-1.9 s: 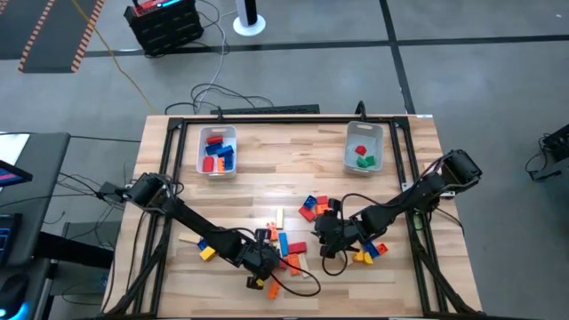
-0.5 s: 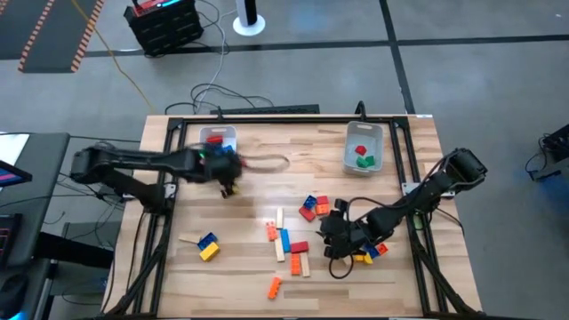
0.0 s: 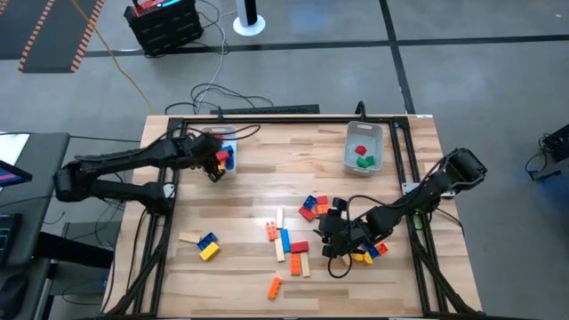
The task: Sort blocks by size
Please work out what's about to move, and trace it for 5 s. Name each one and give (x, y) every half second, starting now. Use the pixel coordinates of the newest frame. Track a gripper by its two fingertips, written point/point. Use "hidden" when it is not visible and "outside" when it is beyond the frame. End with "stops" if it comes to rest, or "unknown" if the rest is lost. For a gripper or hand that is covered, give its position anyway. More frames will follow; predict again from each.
robot's left gripper: (212, 151)/(219, 160) (250, 184)/(252, 196) (272, 222)/(269, 235) (278, 229)/(273, 240) (266, 223)/(261, 235) (259, 219)/(254, 231) (258, 219)/(253, 231) (256, 221)/(253, 229) (256, 213)/(253, 221) (237, 164)/(238, 172) (212, 148)/(218, 157)

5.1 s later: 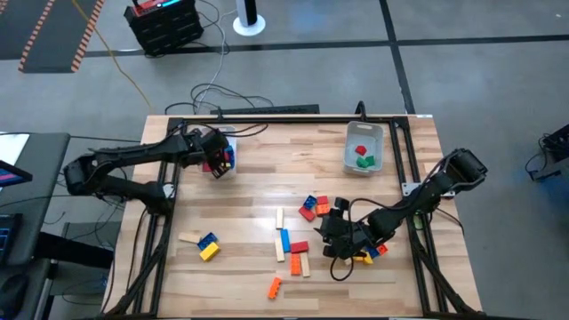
robot's left gripper: (213, 147)/(220, 156) (228, 197)/(231, 209) (204, 225)/(209, 237) (207, 224)/(211, 235) (223, 201)/(227, 213) (230, 198)/(235, 210) (222, 208)/(227, 219) (220, 211)/(224, 222) (224, 210)/(227, 217) (224, 168)/(229, 173) (215, 151)/(223, 159)

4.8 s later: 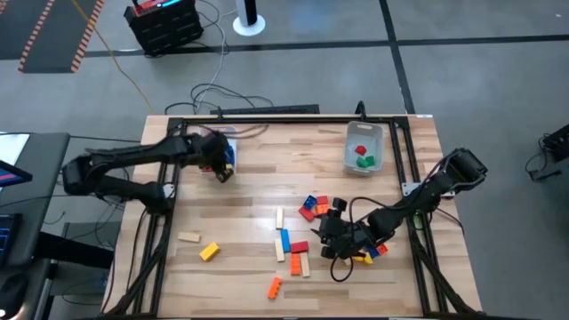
yellow block: (210, 252) (210, 252) (210, 252) (210, 252) hidden hidden (211, 234) hidden hidden hidden (205, 161)
robot's left gripper: (221, 157)/(226, 162) (219, 153)/(227, 164) (228, 212)/(231, 226) (209, 246)/(216, 259) (206, 245)/(214, 259) (205, 245)/(212, 258) (205, 228)/(209, 234) (212, 174)/(217, 180) (211, 157)/(217, 163) (221, 151)/(228, 160) (252, 189)/(256, 202)
robot's right gripper: (311, 229)/(314, 216) (312, 231)/(315, 218) (315, 229)/(319, 216) (315, 227)/(318, 214) (309, 221)/(312, 209) (308, 222)/(310, 209) (308, 225)/(311, 212) (308, 228)/(311, 215) (314, 230)/(317, 217) (314, 237)/(317, 224) (312, 243)/(314, 229)

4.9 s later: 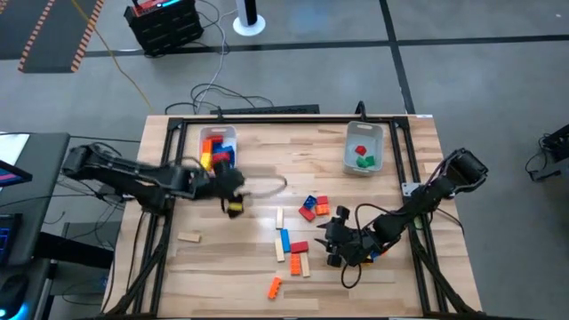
red rectangular block: (299, 247) (299, 247) (299, 247) (299, 242) (297, 235) (294, 237) (289, 234) (262, 205) (222, 166) (215, 160) (217, 161)
robot's left gripper: (247, 180)/(251, 193) (263, 203)/(266, 216) (266, 204)/(269, 218) (266, 207)/(269, 221) (276, 225)/(276, 239) (290, 232)/(290, 246) (293, 233)/(293, 241) (271, 202)/(274, 210) (209, 159)/(216, 163) (208, 160)/(215, 164) (215, 160)/(225, 168)
robot's right gripper: (314, 239)/(317, 226) (301, 251)/(302, 237) (300, 255)/(300, 242) (302, 250)/(302, 241) (295, 240)/(296, 229) (292, 243)/(293, 232) (292, 244)/(293, 233) (309, 237)/(312, 223) (303, 239)/(306, 226) stops

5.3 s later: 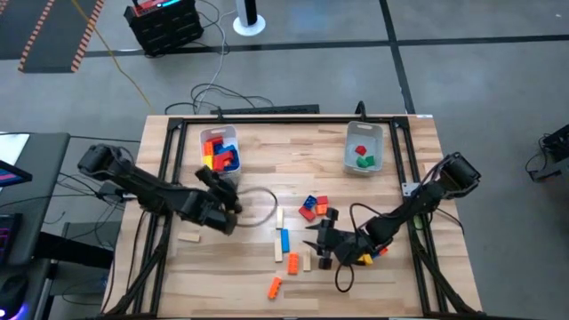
plain wooden block: (189, 237) hidden hidden hidden hidden hidden hidden hidden hidden (216, 148) (216, 148)
robot's left gripper: (231, 172)/(239, 183) (204, 233)/(206, 247) (189, 232)/(189, 245) (188, 231)/(187, 241) (201, 225)/(201, 230) (217, 166)/(221, 170) (210, 151)/(216, 157) (213, 158)/(218, 165) (244, 179)/(246, 188) (242, 210)/(244, 220) (228, 202)/(232, 211)
robot's right gripper: (304, 242)/(306, 228) (304, 240)/(306, 226) (299, 237)/(300, 223) (299, 238)/(300, 224) (300, 240)/(301, 226) (298, 239)/(299, 225) (300, 242)/(301, 228) (302, 245)/(302, 231) (302, 244)/(303, 230) (299, 284)/(294, 270) (286, 302)/(276, 289)

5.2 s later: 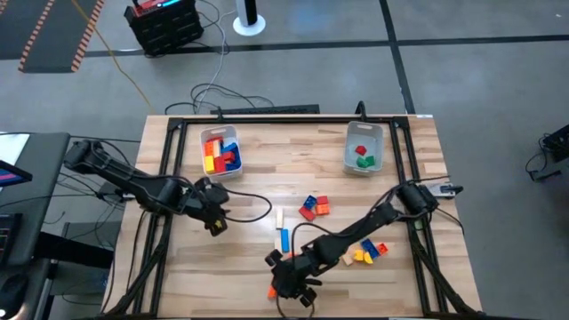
narrow orange toy brick: (274, 287) (274, 287) (272, 265) (270, 243) (273, 228) (283, 222) (284, 220) (284, 219) (263, 192) (229, 154) (228, 156)
robot's left gripper: (228, 202)/(231, 210) (224, 199)/(227, 208) (224, 198)/(227, 207) (238, 200)/(240, 209) (246, 210)/(247, 220) (266, 211)/(268, 222) (278, 212)/(279, 226) (282, 214)/(282, 226) (274, 199)/(275, 204) (217, 149)/(222, 153) (205, 159)/(214, 168)
robot's right gripper: (282, 298)/(273, 287) (280, 295)/(270, 284) (278, 284)/(273, 277) (273, 239)/(271, 231) (289, 231)/(289, 223) (286, 226)/(287, 218) (286, 226)/(286, 218) (286, 227)/(286, 219) (301, 220)/(303, 204) stops

